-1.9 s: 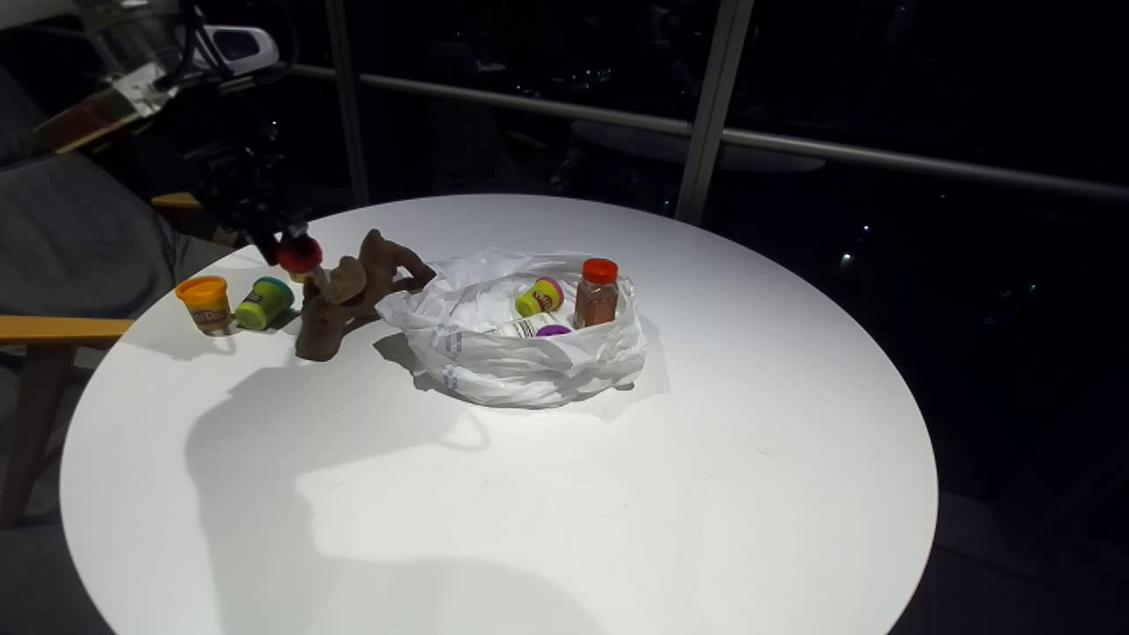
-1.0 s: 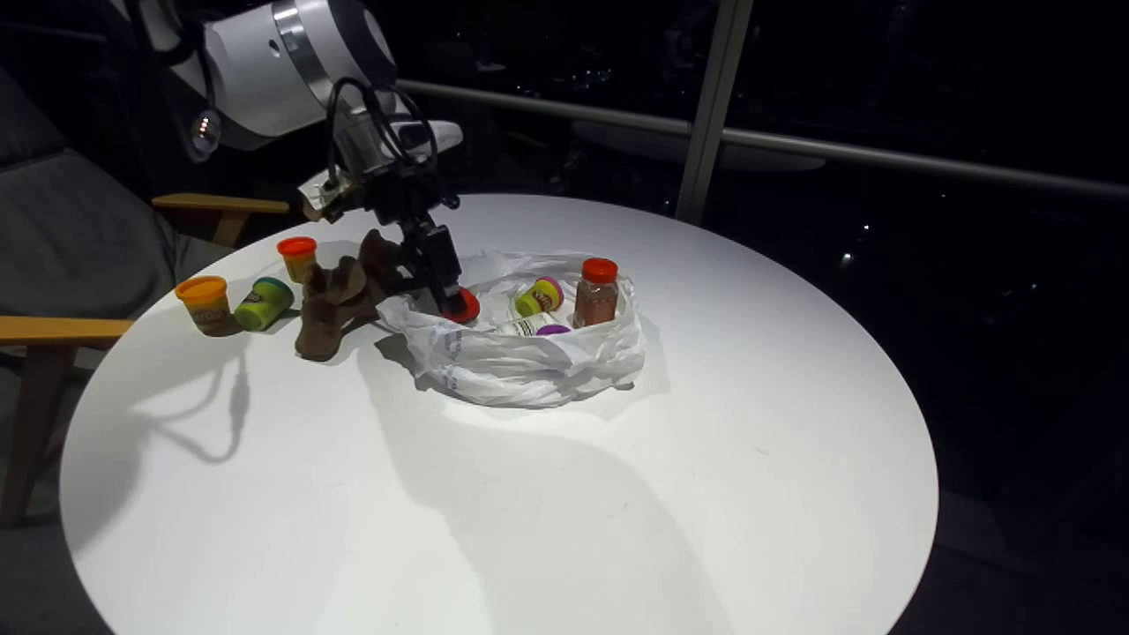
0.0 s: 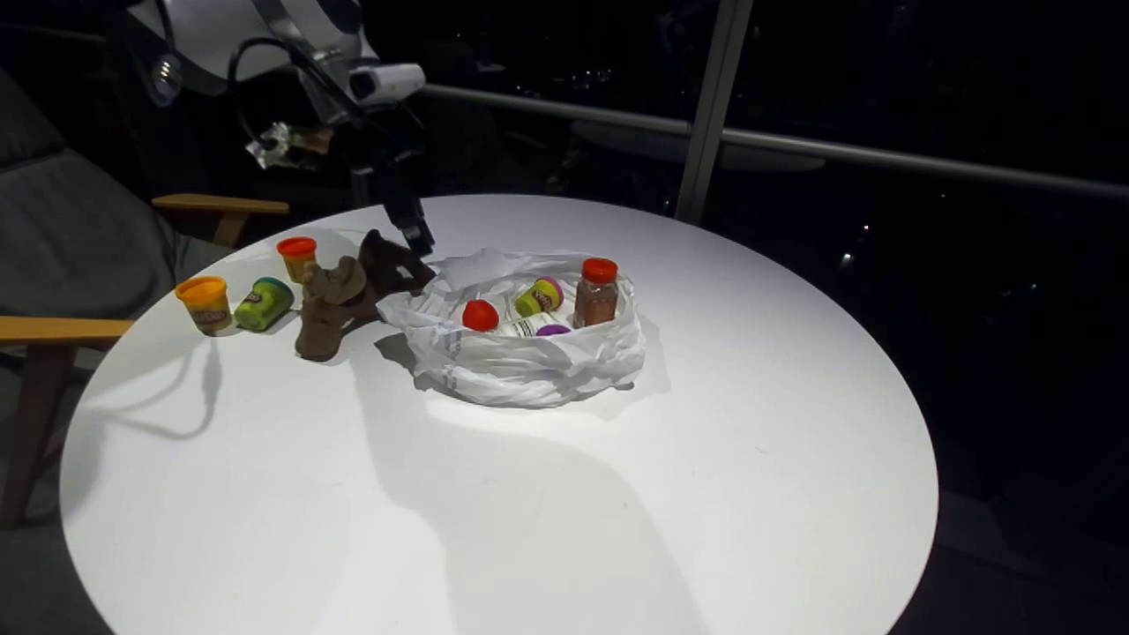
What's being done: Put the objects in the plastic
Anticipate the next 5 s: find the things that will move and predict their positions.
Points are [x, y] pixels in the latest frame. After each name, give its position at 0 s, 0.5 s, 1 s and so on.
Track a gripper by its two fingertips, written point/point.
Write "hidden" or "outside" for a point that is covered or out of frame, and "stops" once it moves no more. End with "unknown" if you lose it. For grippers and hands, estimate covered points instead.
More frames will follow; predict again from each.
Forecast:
Play-Doh tub with red lid: [300, 259] [300, 259] [300, 258] [300, 256] [300, 256] [302, 256] [326, 235] [377, 182] [438, 201] [479, 265] [486, 279]
gripper: [426, 253]/[427, 245] [290, 116]/[286, 116] [231, 152]/[202, 152] [275, 209]/[224, 216] [313, 225]/[254, 243] [326, 243]/[269, 263] [336, 244]/[304, 255] [380, 169]/[350, 179] [459, 181]/[435, 191] [490, 272]/[472, 276] [491, 284]/[478, 284]

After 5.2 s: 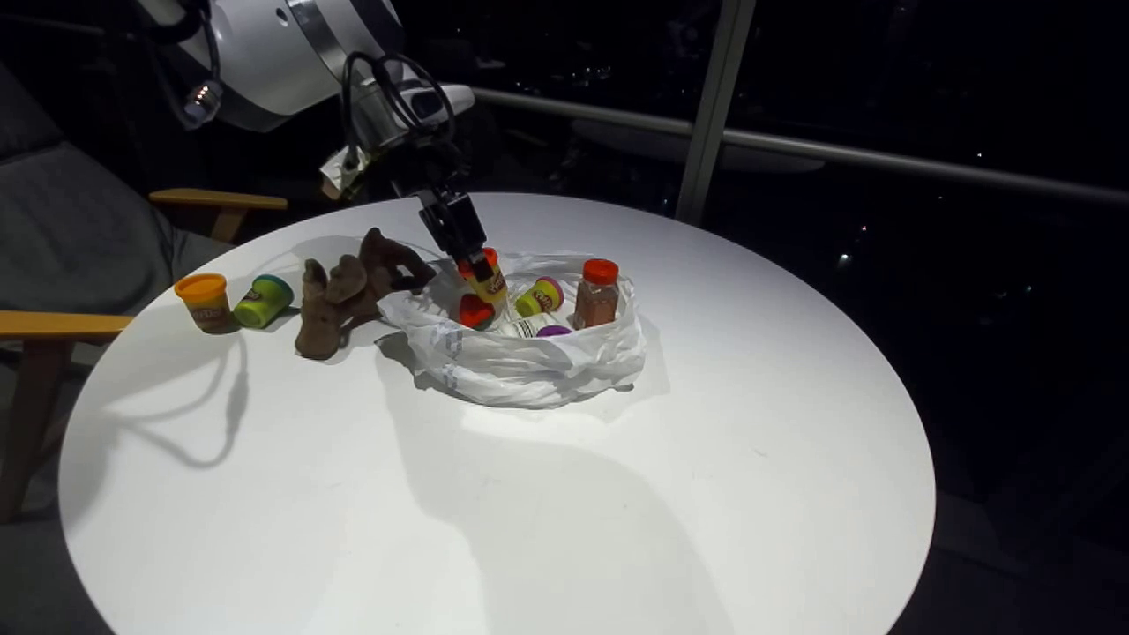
Play-Doh tub with orange lid: [205, 300] [205, 300] [205, 300] [205, 300] [205, 300] [205, 300] [205, 300] [205, 300] [205, 300] [206, 300] [209, 264]
gripper: [487, 278]/[474, 277] [481, 275]/[468, 272] [476, 269]/[458, 263] [400, 190]/[390, 189] [236, 114]/[211, 118] [176, 204]/[127, 208] [174, 242]/[120, 249] [200, 261]/[150, 269] [222, 291]/[174, 296] [227, 295]/[192, 296] [221, 279]/[195, 280]

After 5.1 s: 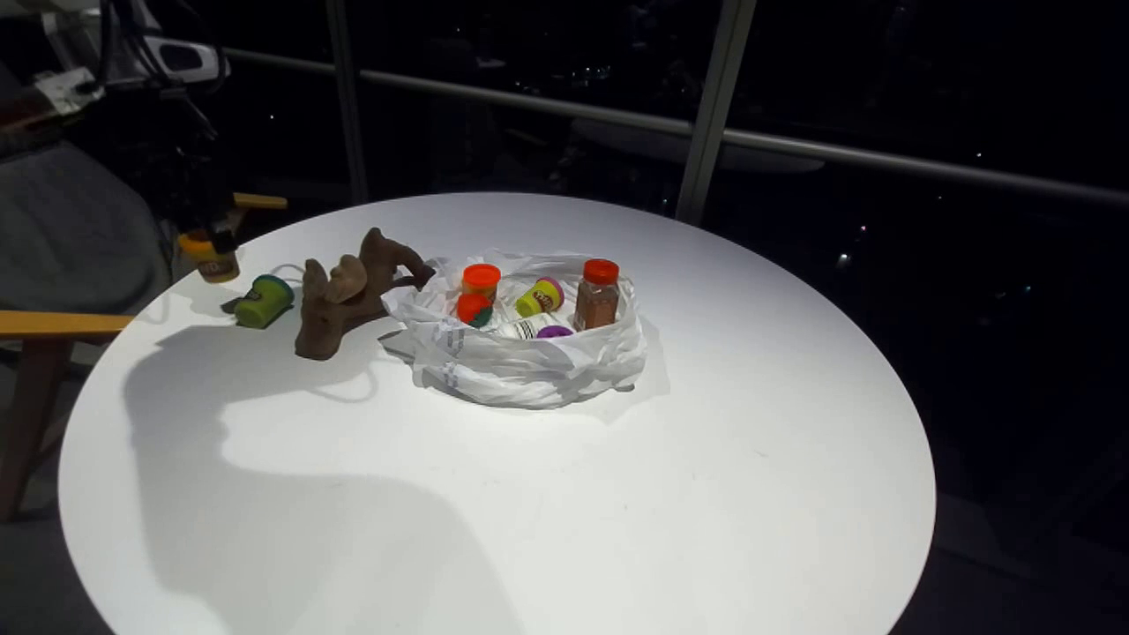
Play-Doh tub with orange lid: [210, 254] [324, 167] [433, 210] [473, 283] [468, 321] [466, 328] stops
green Play-Doh tub with teal lid: [263, 302] [263, 302] [263, 302] [263, 302] [263, 302] [263, 302] [263, 302] [263, 302] [263, 302] [277, 297] [351, 272]
gripper: [229, 250]/[205, 252] [341, 132]/[325, 139] [449, 211]/[443, 214] [479, 279]/[480, 278] [473, 264]/[478, 259] [377, 168]/[375, 171] [238, 153]/[218, 157] [241, 247]/[195, 249] [268, 277]/[213, 287] [285, 302]/[248, 310] [303, 255]/[280, 260]

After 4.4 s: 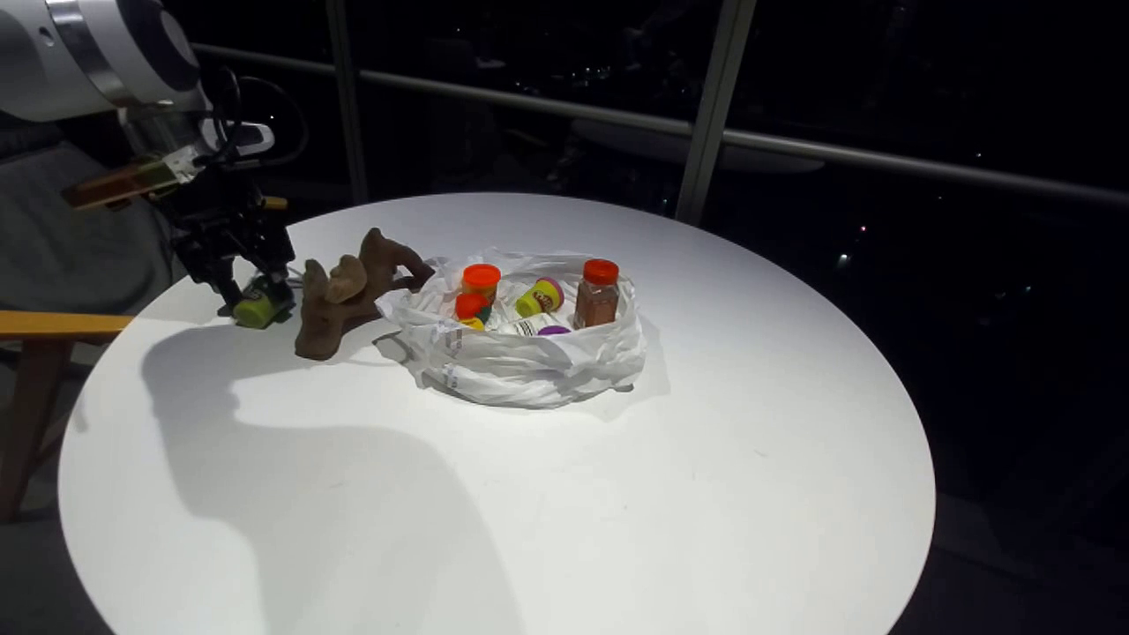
green Play-Doh tub with teal lid: [263, 302] [336, 277] [409, 253] [474, 244] [506, 303] stops
brown plush moose: [356, 291] [356, 291] [356, 291] [356, 291] [356, 291] [356, 291] [356, 291] [356, 291] [356, 291] [343, 264] [311, 195]
gripper: [284, 298]/[241, 307] [294, 276]/[270, 282] [380, 186]/[362, 192] [487, 257]/[476, 260] [488, 285]/[481, 283] [412, 215]/[412, 217] [327, 165]/[308, 169] [325, 260]/[287, 259] [345, 285]/[311, 287] [349, 307]/[339, 308] [299, 203]/[295, 204]

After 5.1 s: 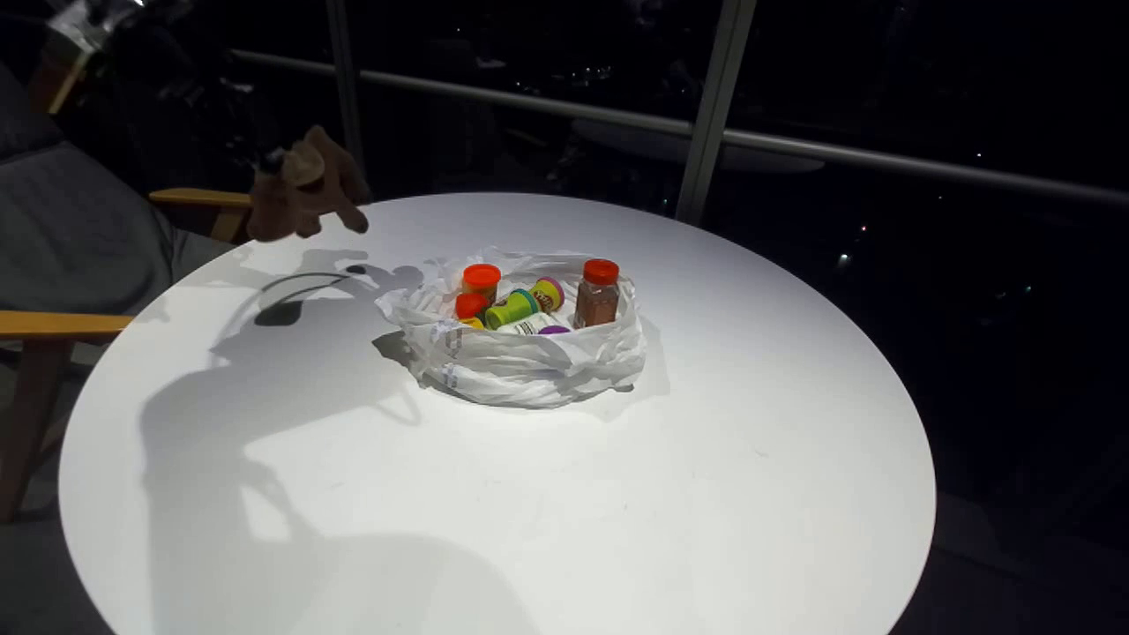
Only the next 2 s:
brown plush moose: [307, 185] [403, 201] [499, 217] [484, 314] [469, 323]
gripper: [293, 177]/[290, 179] [359, 93]/[358, 97] [485, 206]/[485, 210] [467, 212]/[466, 229] [361, 49]/[365, 90]

